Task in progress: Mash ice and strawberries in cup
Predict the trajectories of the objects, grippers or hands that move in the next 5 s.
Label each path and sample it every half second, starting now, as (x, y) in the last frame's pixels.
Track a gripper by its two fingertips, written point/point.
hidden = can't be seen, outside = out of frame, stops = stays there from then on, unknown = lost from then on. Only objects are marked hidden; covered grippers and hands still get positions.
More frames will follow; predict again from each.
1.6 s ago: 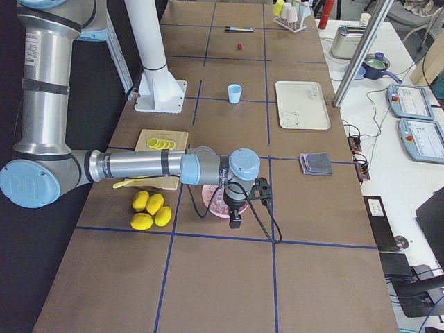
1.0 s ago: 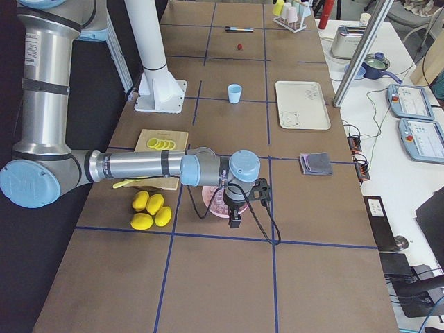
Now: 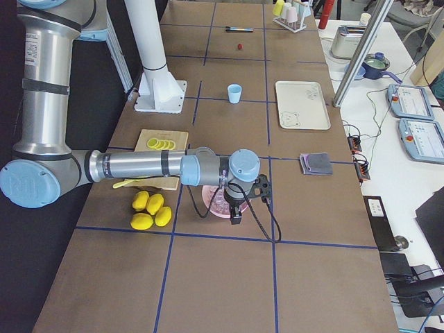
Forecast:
robot's right gripper: (229, 195)/(233, 218) (229, 195)/(233, 218) (229, 194)/(233, 217) (229, 187)/(233, 209) (227, 180)/(233, 200) (223, 184)/(229, 204) (220, 186)/(223, 205) (218, 186)/(221, 205) (219, 187)/(222, 204) (218, 189)/(221, 206) (219, 195)/(220, 202)

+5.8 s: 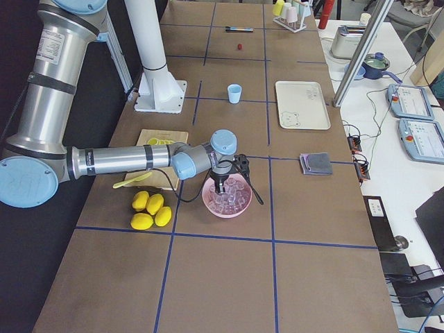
clear ice cube: (221, 192) (229, 155) (233, 128) (234, 107) (234, 87) hidden hidden hidden hidden hidden hidden
robot's right gripper: (217, 185)/(218, 190) (226, 150)/(227, 156) (231, 104)/(231, 109) (236, 84)/(235, 88) (238, 81)/(236, 85) (237, 82)/(236, 86) (237, 80)/(234, 88) (238, 78)/(233, 92) (241, 100)/(237, 116) (238, 135)/(234, 153) (232, 171)/(226, 190)

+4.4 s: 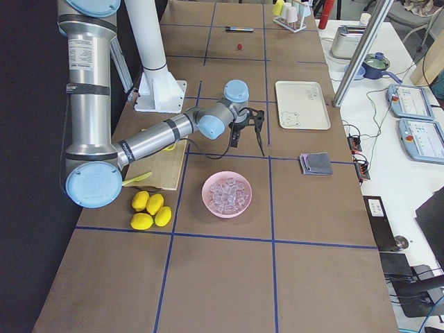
clear ice cube: (226, 207) (226, 207) (226, 207) (226, 207) (226, 207) (226, 207) (226, 207) (228, 201) (230, 196) (232, 190) (237, 154)
robot's right gripper: (239, 126)/(236, 143) (233, 164)/(227, 183) (237, 182)/(229, 200) (241, 187)/(232, 204) (239, 188)/(230, 205) (238, 192)/(229, 208) (237, 193)/(229, 207) (235, 196)/(231, 204) (234, 194)/(231, 198) (240, 184)/(237, 189) (250, 156)/(247, 161)

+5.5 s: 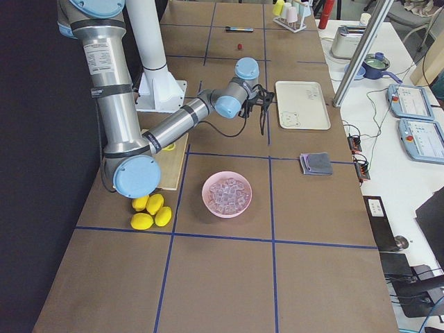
clear ice cube: (243, 117) (238, 99) (235, 86) hidden hidden hidden hidden hidden hidden hidden hidden
robot's right gripper: (250, 112)/(247, 117) (244, 85)/(242, 89) (239, 83)/(237, 87) (236, 85)/(234, 89) (239, 82)/(233, 90) (245, 91)/(236, 105) (241, 130)/(235, 147) (233, 168)/(230, 187) (231, 176)/(228, 195) (231, 177)/(227, 196) (229, 179)/(226, 197)

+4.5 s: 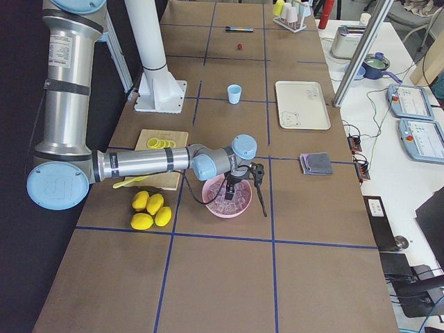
clear ice cube: (227, 198) (227, 198) (228, 190) (234, 164) (238, 138) (234, 109) (230, 83) (230, 85) hidden hidden hidden
robot's left gripper: outside/(240, 3) outside/(240, 3) outside/(240, 3) outside/(240, 3) outside/(240, 3) outside/(240, 3) outside/(240, 3) outside/(240, 3) outside/(240, 3) (242, 3)/(240, 8) (240, 20)/(238, 24)
robot's right gripper: (230, 177)/(227, 196) (229, 180)/(226, 197) (229, 184)/(227, 194) (232, 177)/(231, 182) (243, 130)/(241, 136) (240, 87)/(238, 92) (235, 79)/(232, 83) (234, 82)/(232, 85) (235, 81)/(231, 87) (244, 76)/(235, 89) (254, 96)/(246, 111)

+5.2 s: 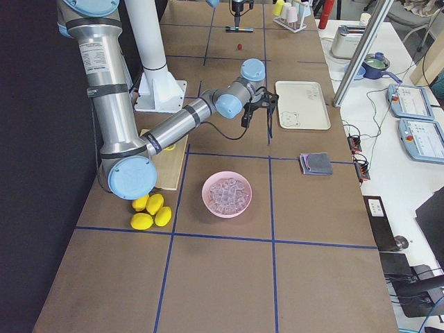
red strawberry: (239, 46) (239, 46) (239, 46) (239, 46) (239, 47) (240, 49) (241, 52) (240, 58) (238, 67) (236, 76) (234, 81)
robot's left gripper: (238, 26)/(237, 31) (236, 38)/(237, 44) (239, 42)/(239, 48) (239, 43)/(240, 50) (239, 44)/(240, 50) (240, 47)/(240, 49) (244, 49)/(244, 50) (235, 65)/(236, 66) (233, 78)/(235, 80) (234, 81)/(235, 83) (234, 79)/(237, 83)
robot's right gripper: (254, 108)/(247, 125) (252, 118)/(245, 134) stops

